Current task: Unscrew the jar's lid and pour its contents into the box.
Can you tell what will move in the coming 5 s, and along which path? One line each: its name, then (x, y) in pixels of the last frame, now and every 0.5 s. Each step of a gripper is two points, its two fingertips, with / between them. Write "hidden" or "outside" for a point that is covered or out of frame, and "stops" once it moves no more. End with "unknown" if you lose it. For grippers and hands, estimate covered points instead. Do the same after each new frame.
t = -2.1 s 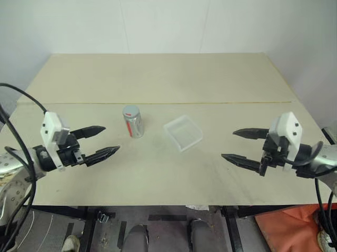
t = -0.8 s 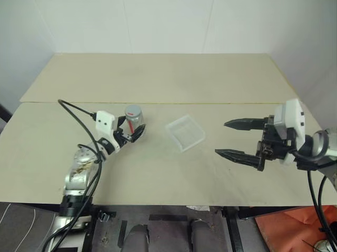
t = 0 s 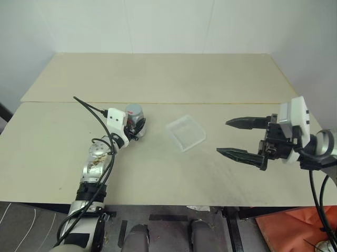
silver jar with red stripe: (136, 122) (143, 120) (157, 120) (168, 119) (165, 128) (163, 136) (161, 128) (161, 121) (165, 122) (160, 122) (157, 123)
grey lid with red arrow: (134, 109) (140, 106) (156, 102) (167, 102) (165, 111) (163, 119) (160, 111) (160, 105) (164, 106) (160, 105) (156, 106)
left gripper: (132, 113)/(146, 118) (140, 111)/(153, 118) (163, 111)/(169, 124) (173, 110)/(179, 125) (172, 120)/(176, 135) (171, 129)/(173, 146) (168, 120)/(172, 137) (167, 113)/(174, 127) (171, 114)/(177, 129) (167, 114)/(172, 128) (164, 114)/(169, 129)
right gripper: (225, 123)/(216, 149) (219, 110)/(208, 137) (189, 90)/(178, 114) (171, 91)/(157, 111) (163, 100)/(160, 122) (156, 108)/(162, 132) (169, 105)/(171, 134) (171, 97)/(164, 121) (157, 91)/(144, 112) (169, 92)/(156, 112) (192, 85)/(177, 102)

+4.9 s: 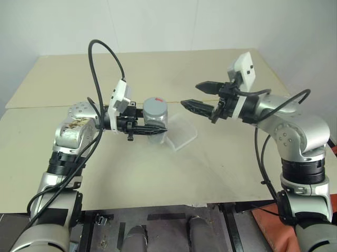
silver jar with red stripe: (156, 123) (164, 120) (167, 118) (160, 118) (155, 119) (157, 119) (162, 120) (164, 120) (163, 120) (167, 130) (161, 122)
grey lid with red arrow: (155, 106) (162, 103) (166, 100) (160, 100) (153, 101) (155, 102) (161, 103) (163, 104) (163, 103) (171, 110) hidden
left gripper: (163, 115)/(168, 130) (169, 111)/(175, 125) (173, 110)/(179, 124) (167, 109)/(172, 123) (161, 110)/(167, 124) (164, 110)/(169, 125) (168, 111)/(174, 126) (170, 112)/(176, 127) (170, 111)/(175, 126) (171, 121)/(176, 134) (166, 114)/(172, 127)
right gripper: (195, 86)/(180, 102) (181, 79)/(167, 100) (160, 86)/(146, 107) (165, 87)/(151, 106) (184, 82)/(168, 99) (183, 90)/(170, 110) (169, 91)/(156, 112) (161, 93)/(151, 112) (160, 93)/(151, 108) (185, 101)/(176, 113) (204, 83)/(194, 90)

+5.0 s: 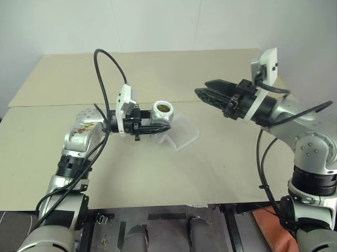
silver jar with red stripe: (161, 122) (141, 105) (141, 100) (168, 80) (182, 95) (166, 91) (150, 88) (151, 91) (176, 89) (173, 89) (141, 71)
grey lid with red arrow: hidden (142, 124) (142, 124) (147, 123) (150, 123) (147, 123) (144, 124) (145, 124) (150, 123) (149, 123) (147, 123)
left gripper: (166, 114)/(172, 127) (145, 97)/(152, 109) (143, 94)/(150, 109) (172, 82)/(182, 76) (185, 98)/(194, 95) (166, 90)/(177, 90) (147, 83)/(161, 86) (149, 87)/(163, 88) (179, 91)/(189, 86) (174, 89)/(185, 89) (137, 66)/(151, 74)
right gripper: (204, 83)/(194, 90) (214, 101)/(205, 110) (221, 119)/(210, 139) (221, 117)/(211, 139) stops

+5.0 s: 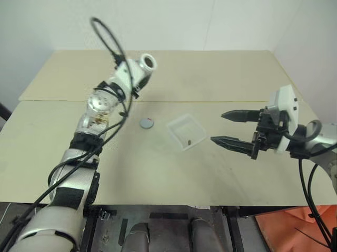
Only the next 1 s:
silver jar with red stripe: (141, 71) (123, 107) (124, 118)
left gripper: (137, 66)/(151, 74) (117, 101)/(132, 104) (121, 113)/(136, 116)
right gripper: (221, 115)/(210, 138) (217, 117)/(207, 140) (215, 120)/(205, 142)

